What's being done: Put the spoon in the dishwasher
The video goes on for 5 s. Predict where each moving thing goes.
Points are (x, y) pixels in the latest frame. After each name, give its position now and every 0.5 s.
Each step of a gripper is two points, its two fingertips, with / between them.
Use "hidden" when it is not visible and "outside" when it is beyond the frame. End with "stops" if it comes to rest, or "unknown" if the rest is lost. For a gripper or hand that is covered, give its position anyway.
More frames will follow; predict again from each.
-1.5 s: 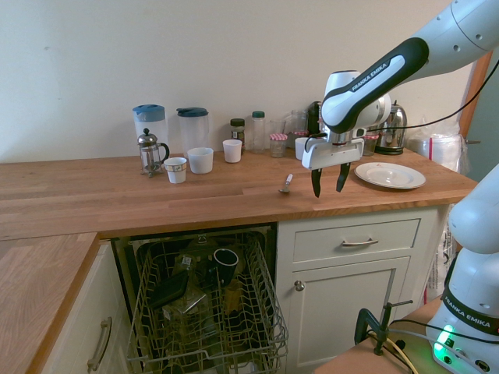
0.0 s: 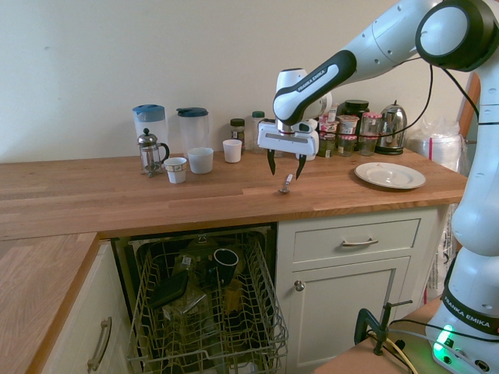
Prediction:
metal spoon with white handle: (286, 185) (286, 185) (286, 185) (286, 185) (286, 185) (285, 184) (285, 171) (261, 180) (242, 236) (240, 278) (243, 295)
robot gripper: (274, 175)/(296, 179) (274, 180)/(296, 184) (274, 185)/(295, 189) (276, 185)/(294, 189) (279, 186)/(290, 187) (283, 186)/(287, 186) (284, 172)/(287, 172) (260, 181)/(263, 181) (239, 234)/(242, 234) (238, 278)/(241, 278) (241, 295)/(244, 295)

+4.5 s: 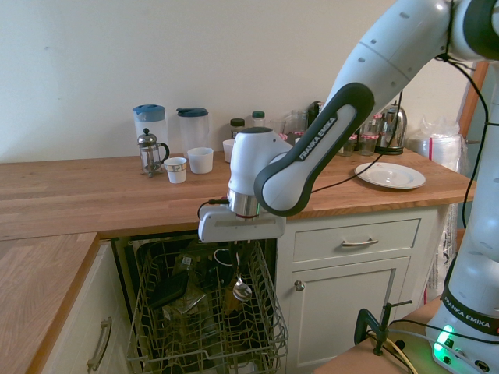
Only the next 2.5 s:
metal spoon with white handle: (240, 277) (243, 294) (243, 292) (242, 295) (240, 306) (232, 330)
robot gripper: (238, 277)/(241, 277) (241, 293)/(244, 293) (241, 293)/(244, 292) (240, 297)/(243, 296) (239, 300)/(245, 299) (235, 304)/(247, 302)

